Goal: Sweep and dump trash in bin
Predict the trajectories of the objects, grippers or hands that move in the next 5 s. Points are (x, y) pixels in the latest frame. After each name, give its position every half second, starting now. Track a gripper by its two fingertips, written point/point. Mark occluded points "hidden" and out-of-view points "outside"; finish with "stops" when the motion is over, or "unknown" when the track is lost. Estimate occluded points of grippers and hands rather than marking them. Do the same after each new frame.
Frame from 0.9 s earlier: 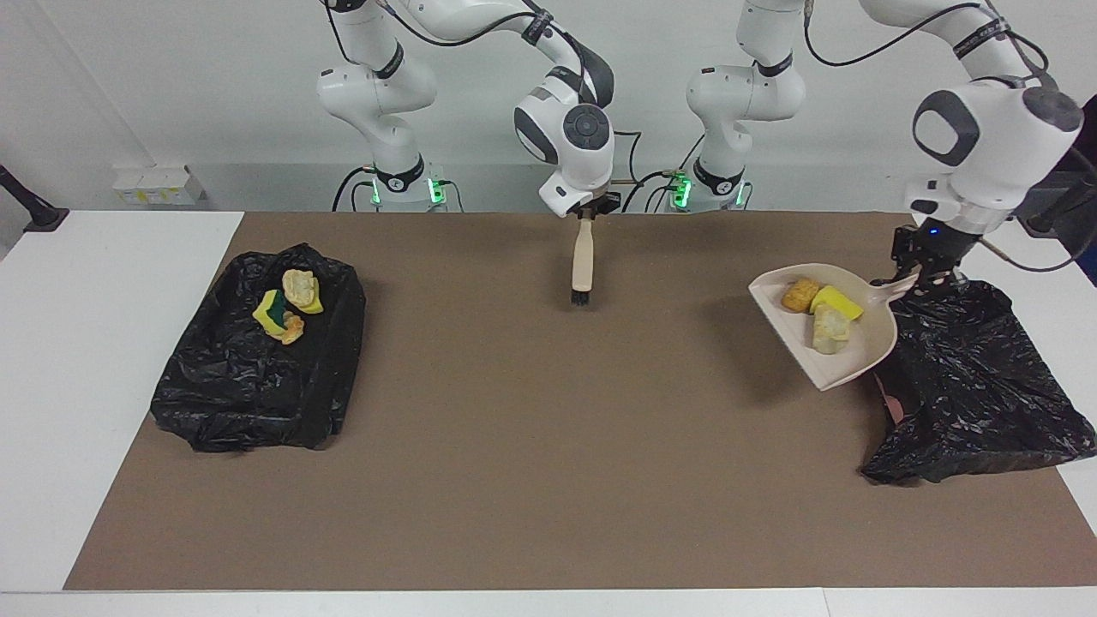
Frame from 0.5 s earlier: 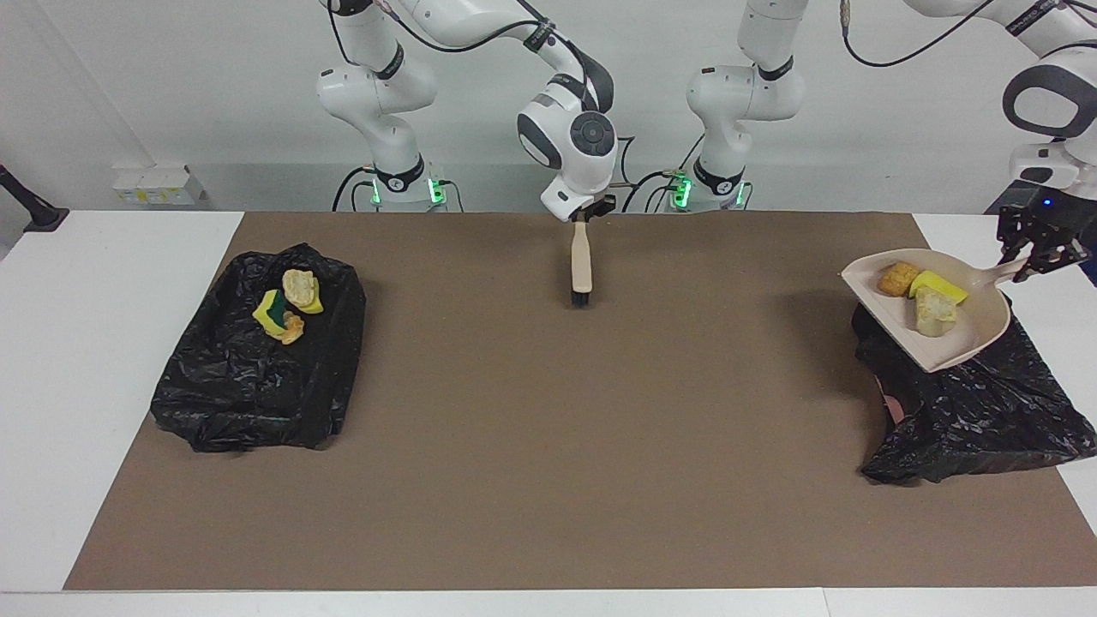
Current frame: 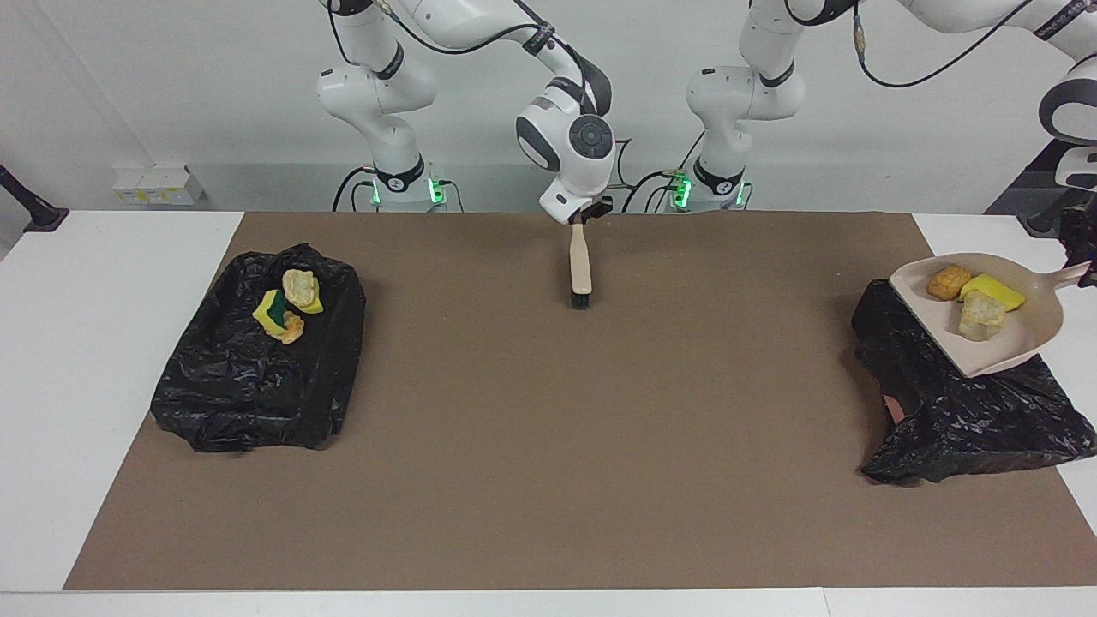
beige dustpan: (980, 310) (1033, 321) (1056, 307) (960, 329) (853, 366) (731, 399) (646, 415) (606, 424) (587, 419) stops
round brown food piece: (948, 281) (932, 309) (929, 312) hidden hidden (929, 312) stops
yellow sponge piece: (992, 293) (991, 315) (995, 337) hidden hidden (987, 343) stops
pale bread chunk: (980, 315) (963, 349) (942, 351) hidden hidden (938, 350) stops
robot's left gripper: outside outside outside (1027, 267)/(1043, 281) (859, 308)/(876, 318) (717, 326)/(733, 332) (622, 338)/(639, 339) (589, 350)/(605, 350) (574, 347)/(594, 347) (580, 340)/(629, 340) (687, 302)/(742, 302)
robot's right gripper: (572, 224)/(584, 224) (562, 233)/(598, 232) (470, 293)/(518, 291) (347, 298)/(403, 300) (260, 225)/(321, 227) (254, 223)/(314, 225) (255, 223)/(316, 225) (268, 219)/(329, 219) stops

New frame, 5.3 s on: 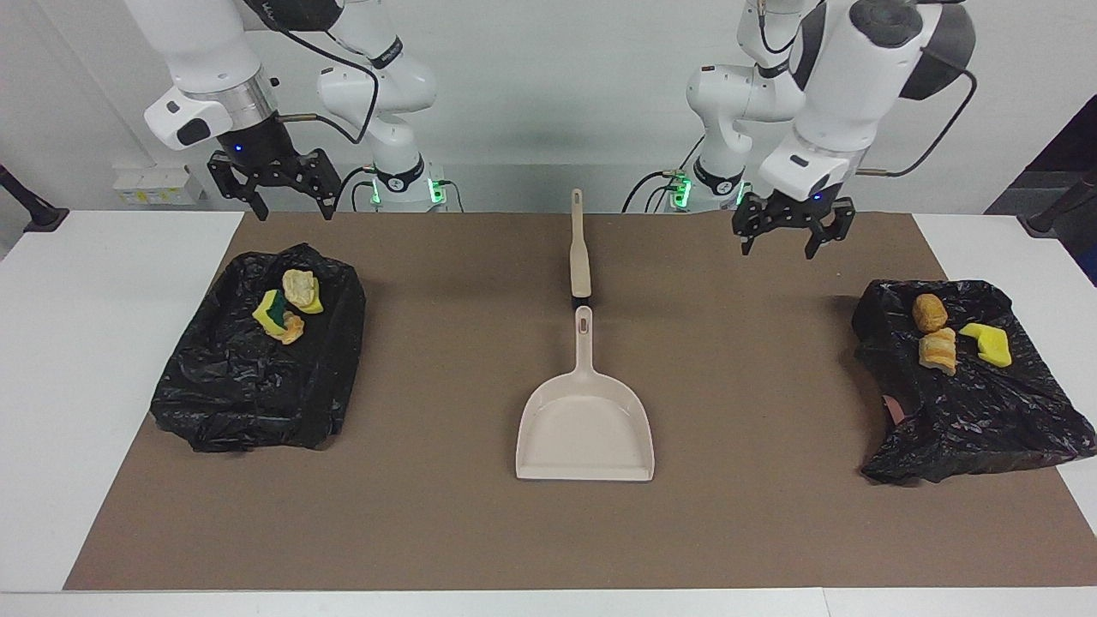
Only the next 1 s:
robot's left gripper: (752, 249)/(810, 252) (845, 186)/(910, 191) (853, 186)/(919, 191)

